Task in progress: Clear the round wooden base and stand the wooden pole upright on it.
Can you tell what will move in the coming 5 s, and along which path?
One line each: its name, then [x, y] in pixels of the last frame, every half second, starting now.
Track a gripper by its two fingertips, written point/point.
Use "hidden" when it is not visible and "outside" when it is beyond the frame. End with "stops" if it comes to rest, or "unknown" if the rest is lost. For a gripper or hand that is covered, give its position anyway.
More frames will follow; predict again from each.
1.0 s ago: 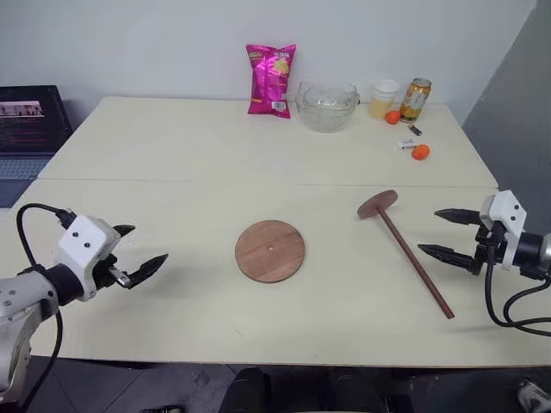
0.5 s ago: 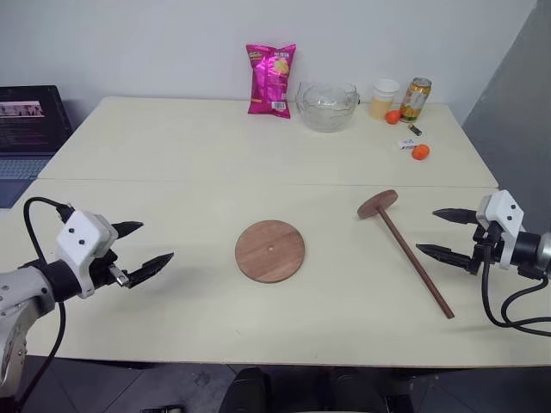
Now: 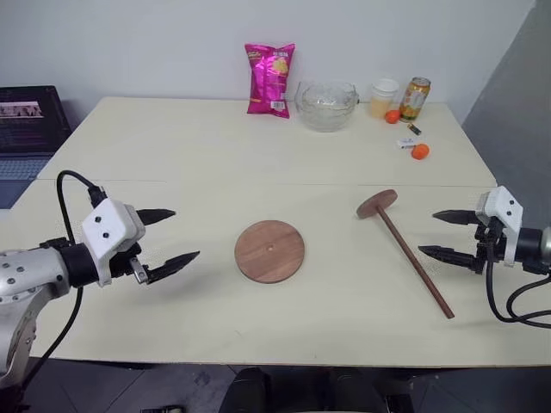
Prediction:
wooden pole with round top: [406, 249] [406, 249] [406, 249] [406, 249] [406, 249] [400, 240] [367, 201] [308, 139] [269, 151] [253, 174] [247, 185]
left gripper: [176, 213]/[201, 251] [231, 225]/[247, 268] [275, 232]/[284, 277] [286, 241]/[294, 286] [285, 242]/[294, 286] [279, 240]/[290, 283] [252, 233]/[267, 274] [202, 227]/[225, 264] [195, 235]/[216, 272] [198, 244]/[216, 282] [200, 248]/[216, 287]
right gripper: [432, 215]/[418, 247] [436, 222]/[416, 247] [442, 231]/[416, 259] [427, 238]/[401, 257] [422, 251]/[405, 262] [407, 244]/[395, 251] [367, 214]/[357, 220] [296, 169]/[289, 176] [259, 182]/[253, 189] [249, 198]/[244, 206] [245, 206]/[241, 214]

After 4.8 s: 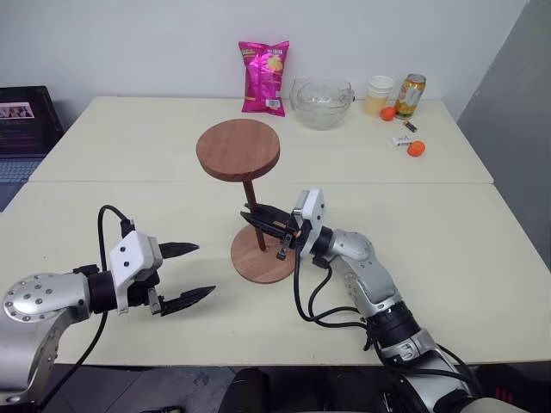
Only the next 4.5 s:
wooden pole with round top: [247, 183] [248, 188] [248, 188] [251, 189] [250, 189] [254, 192] [257, 195] [257, 198] [254, 197] [249, 195]
right gripper: [244, 205]/[240, 213] [246, 208]/[242, 216] [246, 206]/[242, 214] [249, 209]/[244, 217] [248, 208]/[244, 216] [252, 210]/[247, 217] [253, 213]/[249, 220] [253, 216]/[249, 223] [259, 225]/[251, 241] [268, 238]/[254, 268]

